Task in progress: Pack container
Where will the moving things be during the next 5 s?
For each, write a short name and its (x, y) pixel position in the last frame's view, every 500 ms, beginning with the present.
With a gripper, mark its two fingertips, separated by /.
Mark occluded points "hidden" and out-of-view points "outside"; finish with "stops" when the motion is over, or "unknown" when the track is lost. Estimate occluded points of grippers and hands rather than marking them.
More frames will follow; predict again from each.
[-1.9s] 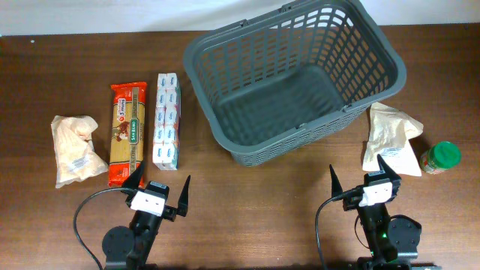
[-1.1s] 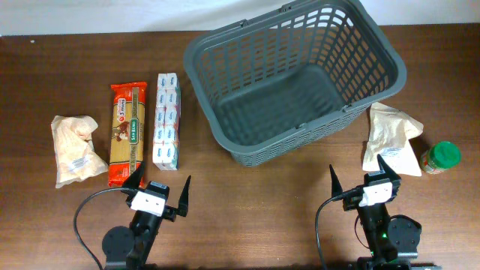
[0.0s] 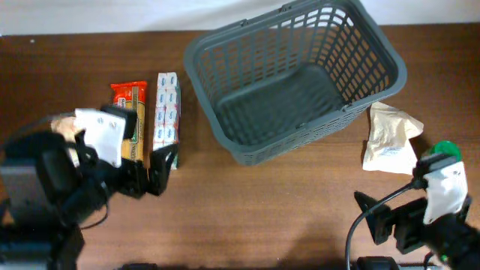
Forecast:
grey plastic basket: (294, 81) (294, 81) (294, 81) (294, 81) (294, 81) (291, 75) (297, 69) (299, 68) (294, 68) (287, 67) (281, 67)
robot's left gripper: (128, 131)/(175, 146) (139, 137)/(170, 149) (160, 147)/(160, 147) (252, 167)/(252, 167) (271, 167)/(271, 167) (256, 154)/(256, 154) (225, 128)/(225, 128) (186, 133)/(186, 133) (131, 141)/(134, 141) (125, 142)/(127, 142) (125, 141)/(127, 141)
robot's right gripper: (357, 189)/(405, 167) (345, 193)/(371, 172) (354, 112)/(354, 112) (373, 69)/(373, 69) (360, 69)/(360, 69) (359, 83)/(359, 83) (357, 90)/(357, 90) (407, 38)/(408, 38) (431, 56)/(431, 56) (382, 53)/(382, 53) (370, 52)/(370, 52)

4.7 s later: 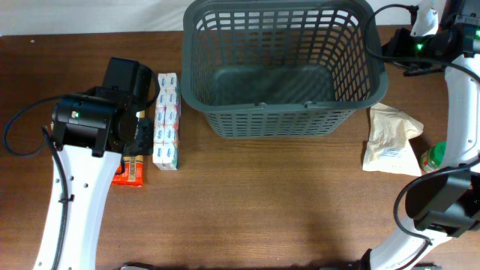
grey plastic basket: (284, 67) (278, 67) (274, 67) stops
tissue multipack: (167, 121) (167, 121) (167, 121) (166, 121) (176, 112) (227, 68) (279, 24) (275, 39) (257, 68) (255, 72) (255, 72)
robot's left gripper: (125, 143)/(127, 143) (118, 134)/(122, 134) (144, 141)/(158, 142) (148, 130)/(177, 132) (170, 134)/(174, 135) (133, 36)/(141, 37) (256, 6)/(259, 15) (257, 62)/(257, 68) (245, 54)/(247, 78) outside/(225, 24) (89, 83)/(130, 80)
robot's right gripper: (378, 52)/(378, 52) (401, 53)/(401, 53) outside stops

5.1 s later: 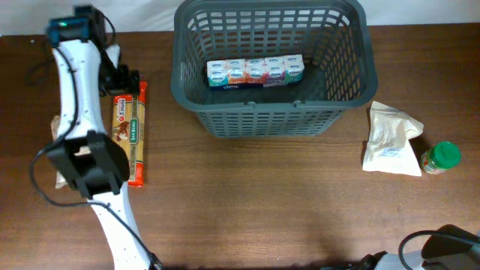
orange spaghetti packet: (127, 134) (118, 103) (108, 72) (99, 41) (181, 45) (264, 49) (253, 80) (259, 92) stops
robot's left gripper: (100, 99)/(138, 96) (113, 130)/(146, 128) (125, 113)/(126, 113) (107, 12)/(109, 13) (213, 11)/(214, 13) (275, 50)/(275, 52) (262, 75)/(262, 78) (260, 33)/(270, 55) outside (56, 58)/(102, 58) (74, 120)/(107, 112)

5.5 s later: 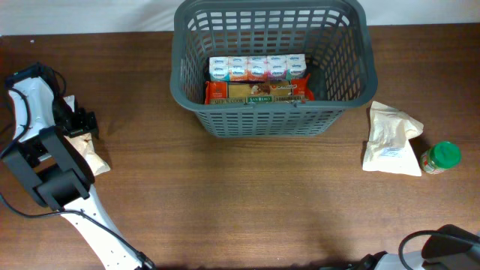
beige pouch: (77, 151) (77, 150) (76, 83) (162, 31) (266, 52) (292, 97) (293, 98) stops
robot's left gripper: (68, 148)/(99, 138) (84, 148)/(84, 148) (68, 84)/(68, 84) outside (276, 50)/(276, 50) (290, 73)/(296, 94) (223, 5)/(248, 26) (66, 29)/(102, 27) (69, 44)/(114, 39) stops

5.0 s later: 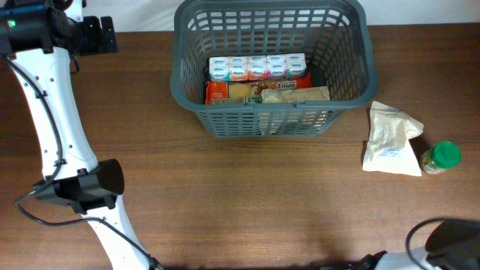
green-lidded jar: (440, 157) (440, 158) (439, 158) (437, 160) (437, 160) (437, 160) (437, 163) (437, 166) (440, 151) (432, 72) hidden
robot's right gripper: outside (443, 136)/(468, 165) (433, 144)/(456, 174) (426, 151)/(447, 181) (425, 142)/(443, 171) (424, 147)/(441, 175) (428, 150)/(443, 175) (431, 155)/(442, 173) (437, 152)/(449, 170) (422, 51)/(444, 62) (306, 42)/(329, 37)

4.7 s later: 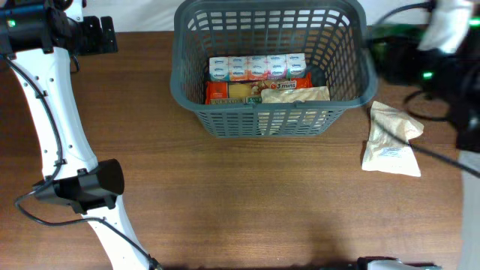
green-lidded jar: (391, 45) hidden (302, 85) stops
off-white pouch: (392, 140) (392, 140) (392, 140) (392, 140) (392, 140) (390, 141) (396, 131) (407, 22) (255, 60) (239, 70) (239, 79)
robot's right gripper: (368, 44)/(394, 46) (294, 53)/(315, 49) (288, 72)/(313, 69) (361, 2)/outside (435, 78)/(468, 101) (377, 127)/(405, 144) (395, 123)/(401, 126) outside (247, 58)/(252, 56) (245, 65)/(275, 54) (295, 28)/(333, 18)

